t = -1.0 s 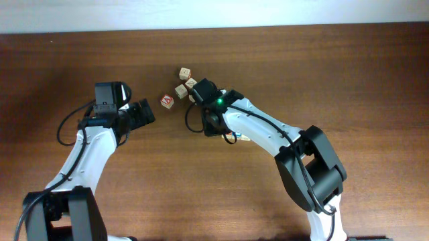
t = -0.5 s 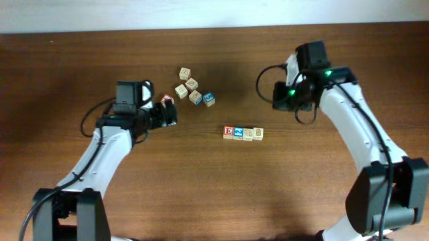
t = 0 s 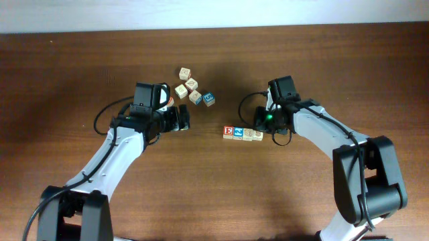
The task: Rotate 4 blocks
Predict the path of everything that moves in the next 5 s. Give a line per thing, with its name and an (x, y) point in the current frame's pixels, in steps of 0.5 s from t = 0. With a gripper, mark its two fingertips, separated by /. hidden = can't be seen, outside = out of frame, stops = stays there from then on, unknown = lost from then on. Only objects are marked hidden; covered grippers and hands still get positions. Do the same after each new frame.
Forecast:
red E letter block: (228, 133) (228, 133) (228, 133) (229, 133) (230, 133) (232, 133) (225, 131) (219, 130) (218, 130) (217, 129) (212, 129)
blue 2 number block: (238, 133) (238, 133) (238, 133) (239, 134) (240, 134) (242, 134) (235, 132) (229, 131) (228, 131) (226, 130) (221, 129)
plain wooden block: (248, 135) (248, 135) (248, 135) (249, 135) (250, 135) (252, 135) (245, 132) (239, 132) (238, 133) (236, 131) (230, 128)
wooden block with yellow face: (258, 134) (258, 135) (258, 135) (259, 135) (260, 135) (262, 135) (255, 132) (248, 133) (247, 135) (246, 132) (241, 127)
robot's left gripper: (160, 120)/(189, 115) (160, 119)/(189, 114) (213, 115)/(213, 115) (225, 129)/(225, 129) (225, 129)/(225, 129) (228, 131)/(228, 131) (222, 130)/(222, 130) (217, 128)/(217, 128) (216, 125)/(216, 125) (217, 128)/(217, 128) (212, 129)/(212, 129)
robot's right gripper: (257, 124)/(257, 124) (266, 110)/(268, 110) (280, 127)/(280, 128) (270, 135)/(270, 135) (270, 137)/(270, 138) (267, 135)/(267, 135) (260, 135)/(260, 135) (255, 140)/(255, 140) (255, 139)/(255, 139) (255, 138)/(255, 138) (245, 127)/(245, 127)

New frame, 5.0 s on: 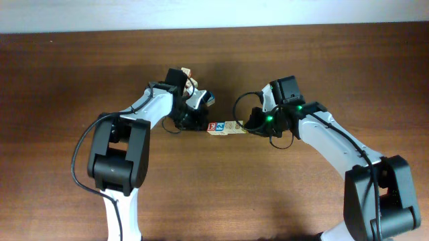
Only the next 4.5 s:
blue 2 number block: (221, 129) (214, 126) (210, 127) stops
plain wooden block: (230, 127) (221, 124) (212, 122) stops
wooden block with yellow face: (240, 127) (228, 122) (215, 116) (212, 113) (210, 115) stops
robot's left gripper: (212, 129)/(212, 129) (206, 127)/(206, 127) (206, 127)/(206, 127) (196, 123)/(196, 123) (196, 123)/(196, 123) (148, 90)/(149, 90) (104, 93)/(145, 91) (103, 93)/(144, 91) (111, 141)/(150, 148) (115, 147)/(150, 156)
robot's right gripper: (245, 127)/(245, 127) (234, 122)/(234, 122) (218, 117)/(218, 117) (214, 112)/(214, 112) (213, 115)/(213, 116) (275, 100)/(285, 101) (299, 102)/(337, 95) (303, 147)/(339, 142) stops

